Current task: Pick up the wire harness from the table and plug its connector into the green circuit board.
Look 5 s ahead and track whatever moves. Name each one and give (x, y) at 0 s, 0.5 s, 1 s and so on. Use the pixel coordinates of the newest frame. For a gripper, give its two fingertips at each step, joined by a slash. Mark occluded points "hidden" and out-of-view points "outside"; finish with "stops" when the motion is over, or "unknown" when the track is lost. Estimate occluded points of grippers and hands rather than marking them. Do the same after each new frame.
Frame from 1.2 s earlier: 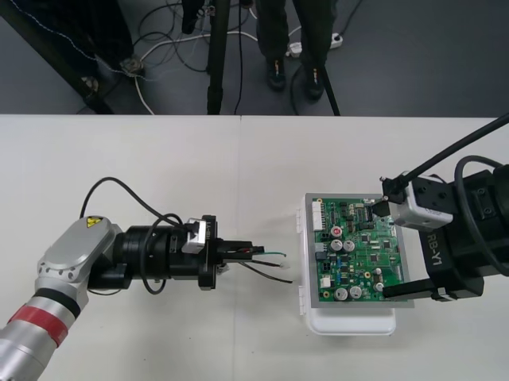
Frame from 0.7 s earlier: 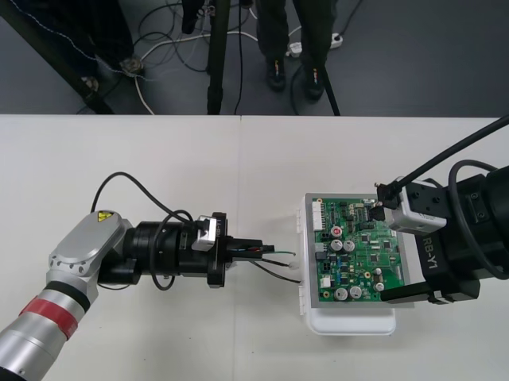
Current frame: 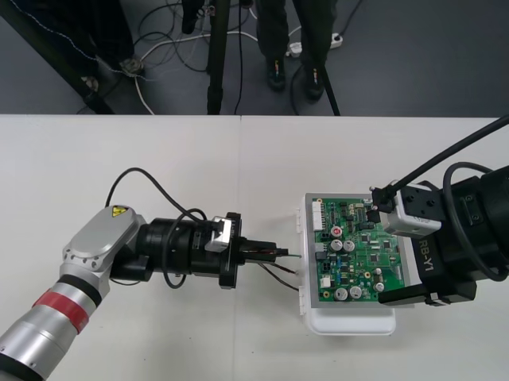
wire harness: (268, 261) (274, 262) (276, 262) (278, 263) stops
robot's left gripper: (270, 261)/(270, 256) (285, 264)/(285, 259) (290, 265)/(291, 260) (294, 265)/(295, 260) (296, 265)/(296, 260) (299, 267)/(299, 262) (299, 266)/(299, 260) (299, 266)/(299, 260) (303, 265)/(303, 259) stops

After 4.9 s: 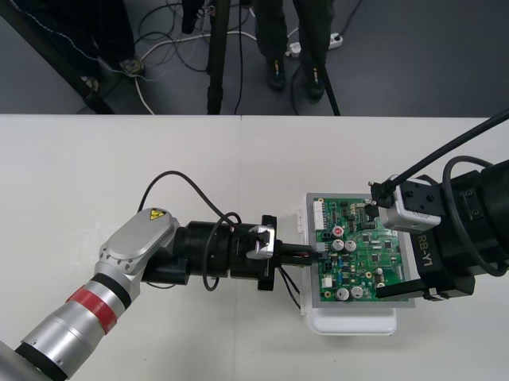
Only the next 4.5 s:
robot's left gripper: (306, 264)/(306, 259) (306, 265)/(306, 258) (300, 273)/(300, 239) (262, 261)/(263, 230) (188, 231)/(192, 199) (139, 199)/(147, 162) (126, 195)/(142, 148) stops
robot's right gripper: (379, 285)/(368, 214) (379, 285)/(368, 214) (379, 285)/(368, 214) (379, 285)/(368, 213) (378, 285)/(367, 213) (375, 284)/(363, 211) (375, 219)/(365, 152) (403, 207)/(388, 138) (438, 223)/(415, 145) (437, 223)/(415, 145)

